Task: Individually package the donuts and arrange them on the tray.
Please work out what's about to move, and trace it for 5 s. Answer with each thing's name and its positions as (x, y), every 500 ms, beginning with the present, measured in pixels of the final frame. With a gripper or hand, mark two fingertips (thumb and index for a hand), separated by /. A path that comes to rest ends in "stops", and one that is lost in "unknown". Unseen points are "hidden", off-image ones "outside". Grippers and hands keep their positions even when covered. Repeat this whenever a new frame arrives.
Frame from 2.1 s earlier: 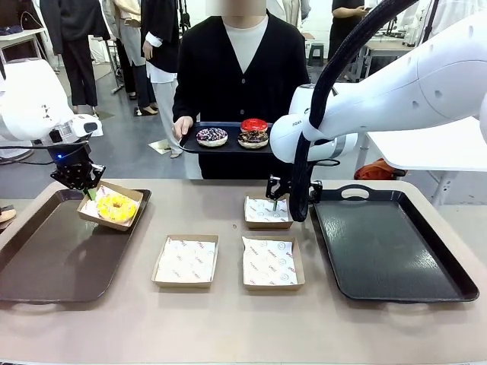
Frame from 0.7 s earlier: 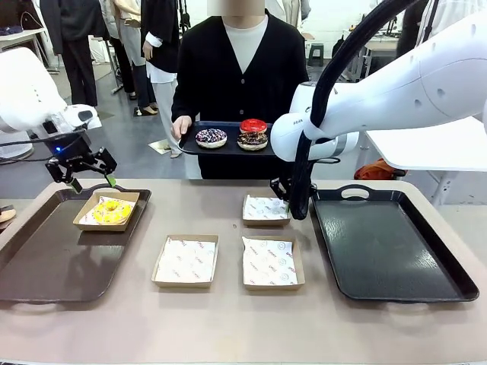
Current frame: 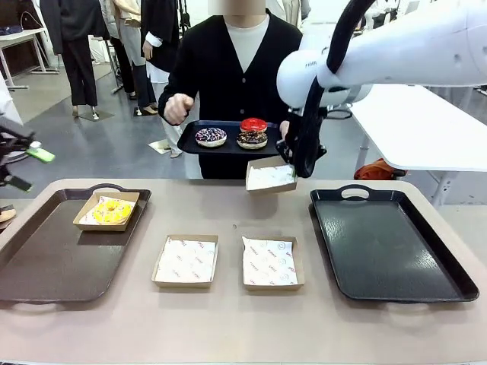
paper-lined cardboard box: (272, 175) (265, 165) (261, 165) stops
red glazed donut: (253, 126) (253, 126) (252, 125) (249, 123) (242, 131) (255, 161) stops
chocolate donut with pastel sprinkles: (211, 137) (212, 137) (212, 139) (212, 140) (213, 142) (214, 144) (213, 144) (208, 147) (205, 149) (206, 146) (209, 142)
chocolate donut with golden sprinkles: (252, 139) (253, 138) (253, 140) (253, 141) (254, 141) (254, 142) (253, 143) (250, 148) (248, 149) (248, 146) (251, 142)
small dark serving tray: (231, 138) (232, 138) (233, 139) (233, 140) (235, 142) (235, 143) (234, 143) (230, 148) (227, 150) (227, 148) (230, 143)
hand on the left: (190, 105)/(183, 118) (251, 114)/(263, 113) (251, 120)/(264, 118) (247, 125)/(263, 122) (238, 130)/(256, 129) (252, 153)/(267, 156) (217, 129)/(218, 135) (182, 144)/(176, 148) (178, 146)/(172, 149) (179, 143)/(172, 148) (182, 139)/(177, 143)
robot's left gripper: (54, 163)/(34, 189) (10, 170)/(2, 203) outside stops
robot's right gripper: (294, 178)/(293, 178) (289, 163)/(288, 163) (280, 162)/(280, 162) stops

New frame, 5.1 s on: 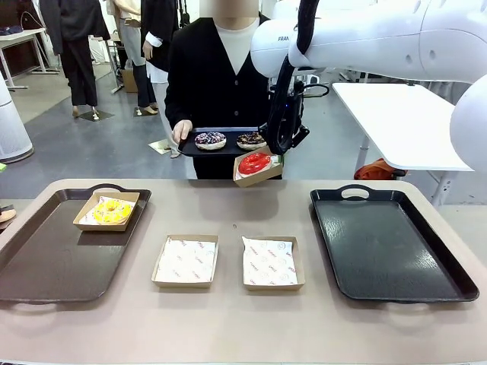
paper-lined cardboard box: (258, 166) (277, 161) (320, 164) (355, 180) (353, 200) (349, 207) stops
red glazed donut: (255, 164) (273, 160) (314, 164) (348, 180) (346, 201) (342, 207) stops
chocolate donut with pastel sprinkles: (210, 141) (211, 139) (214, 137) (218, 137) (221, 138) (220, 139) (219, 139) stops
chocolate donut with golden sprinkles: (252, 141) (252, 139) (255, 137) (259, 138) (263, 138) (262, 139) (261, 139) stops
small dark serving tray: (231, 142) (233, 140) (236, 139) (240, 139) (243, 139) (243, 140) (241, 140) stops
hand on the left: (183, 138)/(178, 142) (184, 136)/(180, 141) (187, 135)/(182, 140) (191, 135)/(186, 140) (193, 135)/(189, 142) (193, 136)/(188, 142) stops
robot's left gripper: (1, 173)/outside (6, 169)/outside (28, 159)/(6, 187) (81, 167)/(47, 182) (126, 196)/(88, 200) (146, 223)/(107, 222) (161, 242)/(124, 239) (175, 246)/(139, 245) stops
robot's right gripper: (281, 162)/(280, 162) (290, 159)/(290, 159) (345, 154)/(344, 154) (381, 182)/(381, 182) (375, 202)/(374, 202) (371, 206)/(370, 206) stops

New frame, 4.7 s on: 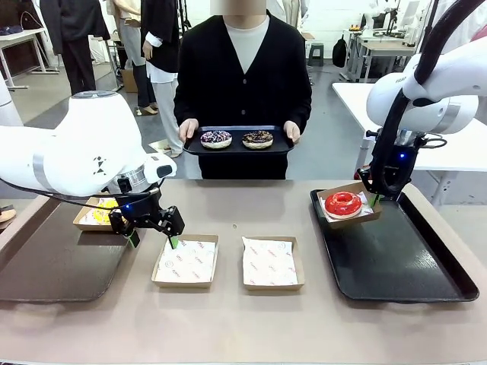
paper-lined cardboard box: (349, 205) (348, 210) (346, 213) stops
red glazed donut: (343, 205) (343, 211) (341, 214) stops
paper-lined cardboard box: (186, 261) (186, 261) (186, 261) (186, 261) (186, 261) (186, 261) (186, 245) (185, 205) (186, 179) (190, 176) (190, 174)
hand on the left: (189, 137)/(184, 141) (189, 136)/(184, 141) (189, 137)/(183, 141) (188, 137)/(183, 141) (188, 137)/(183, 141) (188, 136)/(183, 141) (189, 136)/(184, 140) (190, 133)/(184, 139) (192, 130)/(185, 137) (196, 127)/(189, 135) (208, 117)/(202, 129)
robot's left gripper: (175, 247)/(139, 246) (175, 253)/(140, 250) (180, 257)/(145, 254) (179, 258)/(149, 256) (170, 259)/(157, 258) (163, 259)/(163, 259) (163, 250)/(163, 250) (160, 199)/(160, 199) (161, 174)/(161, 174) (165, 173)/(165, 173) (165, 172)/(165, 172)
robot's right gripper: (371, 205)/(371, 205) (370, 210)/(370, 210) (369, 213)/(368, 213) (380, 211)/(357, 208) (384, 210)/(354, 207) (387, 208)/(355, 204) (394, 202)/(365, 194) (453, 196)/(441, 171) (478, 196)/(483, 164) (475, 190)/(485, 157) (477, 191)/(485, 158)

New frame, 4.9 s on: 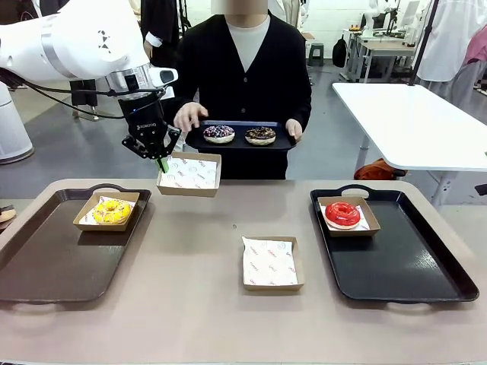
paper-lined cardboard box: (190, 174) (190, 174) (190, 174) (190, 174) (190, 176) (190, 177) (190, 177) (190, 177) (190, 177) (190, 177) (179, 177)
chocolate donut with pastel sprinkles: (219, 134) (219, 138) (215, 122) (207, 138) (189, 176) (189, 175) (189, 175) (189, 175) (189, 175) (189, 175) (181, 176)
chocolate donut with golden sprinkles: (260, 135) (260, 139) (259, 140) (259, 141) (261, 142) (259, 143) (253, 147) (251, 147) (254, 145) (260, 144) (266, 143)
small dark serving tray: (240, 136) (240, 139) (239, 140) (239, 141) (241, 142) (240, 143) (234, 147) (232, 148) (235, 146) (241, 144) (247, 144)
hand on the left: (206, 114)/(197, 126) (218, 130)/(223, 138) (220, 119)/(231, 124) (229, 133)/(220, 139) (215, 173)/(199, 189) (213, 126)/(207, 135) (189, 140)/(184, 146) (180, 145)/(175, 150) (184, 143)/(178, 148) (190, 140)/(183, 147) (196, 139)/(190, 146)
hand on the right: (292, 135)/(298, 140) (291, 137)/(297, 142) (289, 138)/(295, 143) (289, 138)/(295, 144) (291, 138)/(297, 142) (289, 140)/(295, 144) (284, 144)/(290, 148) (283, 145)/(290, 149) (287, 143)/(294, 148) (293, 141)/(299, 147) (300, 142)/(305, 147)
robot's right gripper: (477, 191)/(485, 158) (477, 191)/(485, 158) (476, 191)/(485, 158) (476, 191)/(485, 158) (476, 191)/(485, 158) (476, 191)/(485, 158) (476, 191)/(485, 158) (476, 191)/(485, 158) (477, 191)/(485, 158) (477, 191)/(485, 158) (468, 196)/(472, 165)

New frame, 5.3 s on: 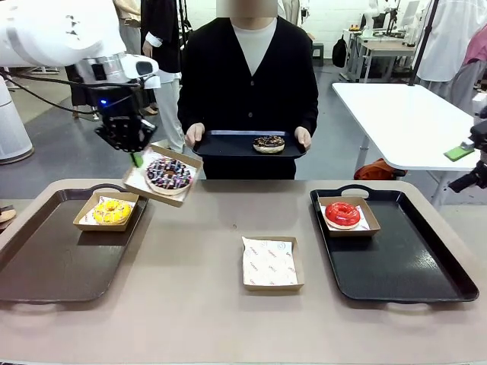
paper-lined cardboard box: (163, 175) (104, 179) (78, 194) (76, 205) (76, 205) (65, 213) (53, 224) (43, 237) (49, 249) (52, 254) (53, 257)
chocolate donut with pastel sprinkles: (168, 176) (113, 182) (86, 197) (84, 208) (84, 208) (73, 216) (61, 227) (53, 241) (57, 252) (61, 257) (60, 258)
robot's left gripper: (138, 165)/(138, 165) (77, 171)/(76, 171) (51, 188)/(50, 188) (50, 199)/(50, 199) (50, 198)/(50, 198) (48, 202)/(48, 202) (17, 219)/(17, 219) (16, 233)/(15, 233) (21, 244)/(21, 244) (28, 249)/(26, 249) (37, 247)/(22, 248)
robot's right gripper: (450, 188)/(445, 159) (402, 195)/(379, 174) (355, 209)/(325, 198) (340, 224)/(310, 216) (343, 221)/(313, 213) (338, 226)/(306, 219) (324, 246)/(287, 242) (318, 256)/(281, 253) (317, 260)/(280, 259) (313, 264)/(284, 263) (301, 267)/(293, 267)

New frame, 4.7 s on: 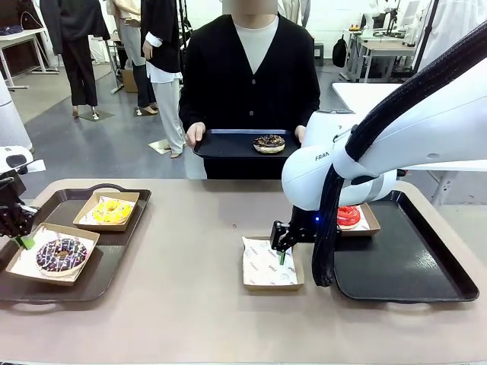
paper-lined cardboard box: (272, 263) (272, 263) (272, 265) (269, 249) (279, 180) (269, 167) (267, 171) stops
chocolate donut with golden sprinkles: (269, 144) (269, 144) (270, 145) (269, 144) (269, 144) (266, 143) (266, 142) (266, 142) (264, 143) (258, 146) (262, 161)
hand on the left: (199, 139)/(193, 147) (199, 140)/(193, 147) (199, 141)/(193, 148) (199, 141)/(193, 148) (199, 140)/(193, 147) (196, 138)/(191, 144) (211, 119)/(204, 129) (244, 126)/(239, 137) (273, 137)/(270, 148) (266, 138)/(264, 148) (271, 148)/(271, 163)
robot's left gripper: (39, 246)/(15, 248) (45, 242)/(10, 245) (47, 239)/(11, 242) (51, 217)/(19, 229) outside outside outside stops
robot's right gripper: (309, 265)/(286, 264) (305, 268)/(290, 267) (297, 268)/(297, 268) (297, 249)/(296, 249) (305, 185)/(304, 185) (294, 168)/(294, 168) (290, 174)/(290, 174) stops

